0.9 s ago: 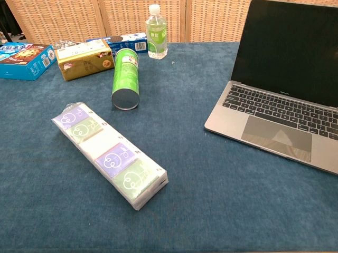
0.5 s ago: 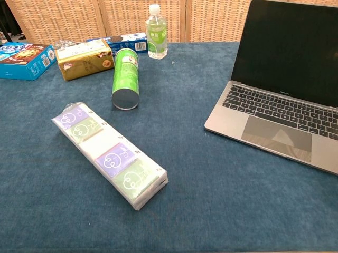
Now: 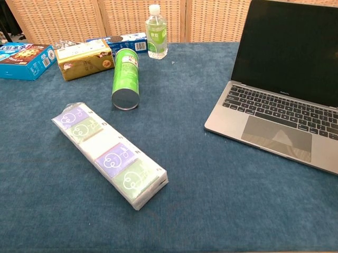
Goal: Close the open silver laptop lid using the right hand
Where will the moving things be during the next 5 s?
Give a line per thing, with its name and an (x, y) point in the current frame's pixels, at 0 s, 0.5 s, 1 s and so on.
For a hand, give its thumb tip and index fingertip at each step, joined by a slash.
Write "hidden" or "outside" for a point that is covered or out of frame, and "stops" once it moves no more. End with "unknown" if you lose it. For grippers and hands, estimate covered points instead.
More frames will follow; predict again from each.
right robot hand: outside outside outside outside outside outside outside (337, 7)/(319, 5) (337, 8)/(320, 6) (337, 10)/(320, 9) (337, 15)/(319, 13)

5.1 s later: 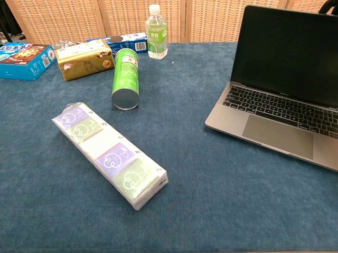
silver laptop: (287, 86) (287, 90) (286, 92) (286, 94) (284, 101) (283, 112) (282, 120) (282, 122) stops
right robot hand: (337, 16)/(318, 14) (337, 28)/(332, 24) (337, 30)/(330, 26) (337, 36)/(328, 32) (337, 57)/(327, 52) (337, 81)/(319, 78) (337, 109)/(311, 106) (336, 140)/(301, 135) (335, 158)/(294, 153) (336, 136)/(298, 131) (337, 87)/(306, 83)

